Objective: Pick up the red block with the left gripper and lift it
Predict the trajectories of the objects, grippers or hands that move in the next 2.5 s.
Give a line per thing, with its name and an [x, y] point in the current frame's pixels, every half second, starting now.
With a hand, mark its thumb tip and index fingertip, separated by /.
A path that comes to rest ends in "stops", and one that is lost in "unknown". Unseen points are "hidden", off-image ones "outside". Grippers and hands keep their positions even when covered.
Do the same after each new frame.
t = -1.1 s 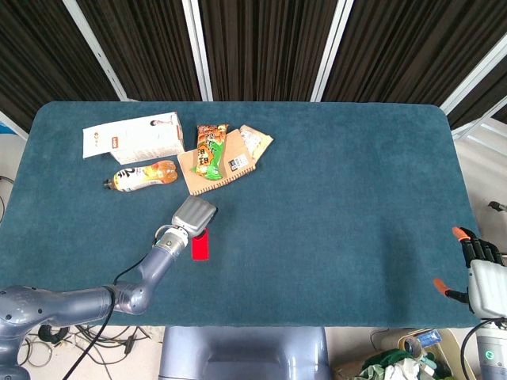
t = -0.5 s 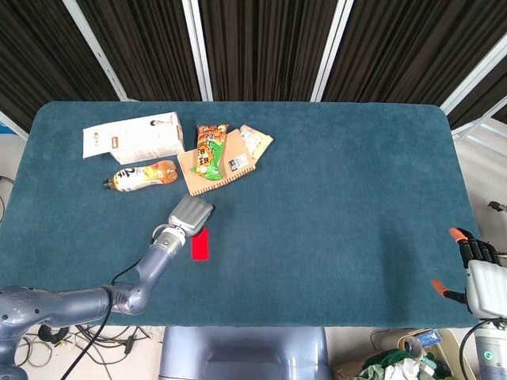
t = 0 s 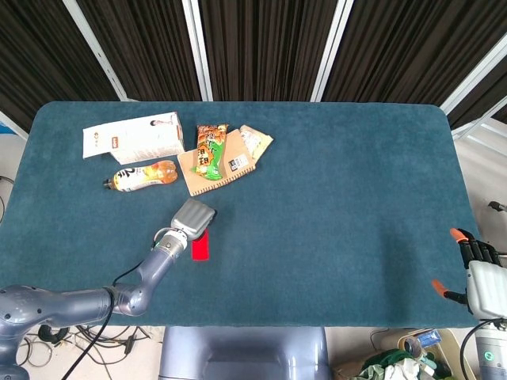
flat red strip: [200, 244] [200, 244] [200, 244] [200, 245] [200, 246] [188, 244]
left robot hand: [200, 234]/[203, 227] [199, 233]/[202, 228] [199, 233]/[201, 228] [198, 233]/[200, 229] [197, 236]/[200, 232] [178, 237]/[182, 232]

